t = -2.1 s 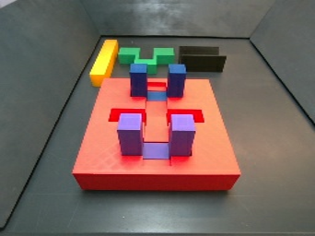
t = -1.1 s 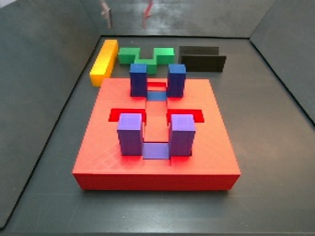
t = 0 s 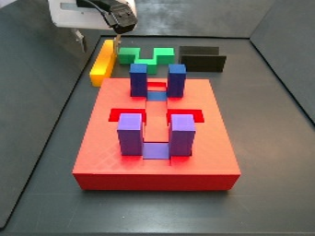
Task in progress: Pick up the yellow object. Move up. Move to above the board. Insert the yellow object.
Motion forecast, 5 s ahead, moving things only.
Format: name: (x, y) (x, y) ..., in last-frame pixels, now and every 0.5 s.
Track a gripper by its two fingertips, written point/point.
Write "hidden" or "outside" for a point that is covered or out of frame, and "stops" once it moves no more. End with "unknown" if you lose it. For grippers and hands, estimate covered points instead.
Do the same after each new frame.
yellow rectangular bar: (105, 61) (105, 61) (103, 61) (99, 61) (99, 60) (99, 60) (98, 54) (93, 30) (86, 0) hidden hidden
gripper: (114, 52)/(85, 51) (116, 55)/(87, 53) (115, 61)/(87, 59) (107, 62)/(95, 61) (107, 62)/(94, 61) (106, 61)/(93, 60) (107, 60)/(95, 59) (105, 38)/(91, 38) outside outside outside

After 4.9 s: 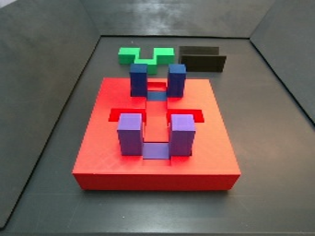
yellow rectangular bar: hidden hidden hidden (166, 24) (161, 67) (163, 78) (158, 84) (161, 90) (160, 99) (157, 109) (157, 114)
gripper: outside outside outside (179, 27)/(151, 25) (174, 68)/(150, 65) (175, 78)/(152, 76) (167, 81)/(145, 80) (168, 86)/(145, 86) (168, 97)/(147, 96) (166, 106)/(145, 105) (165, 111)/(144, 109)

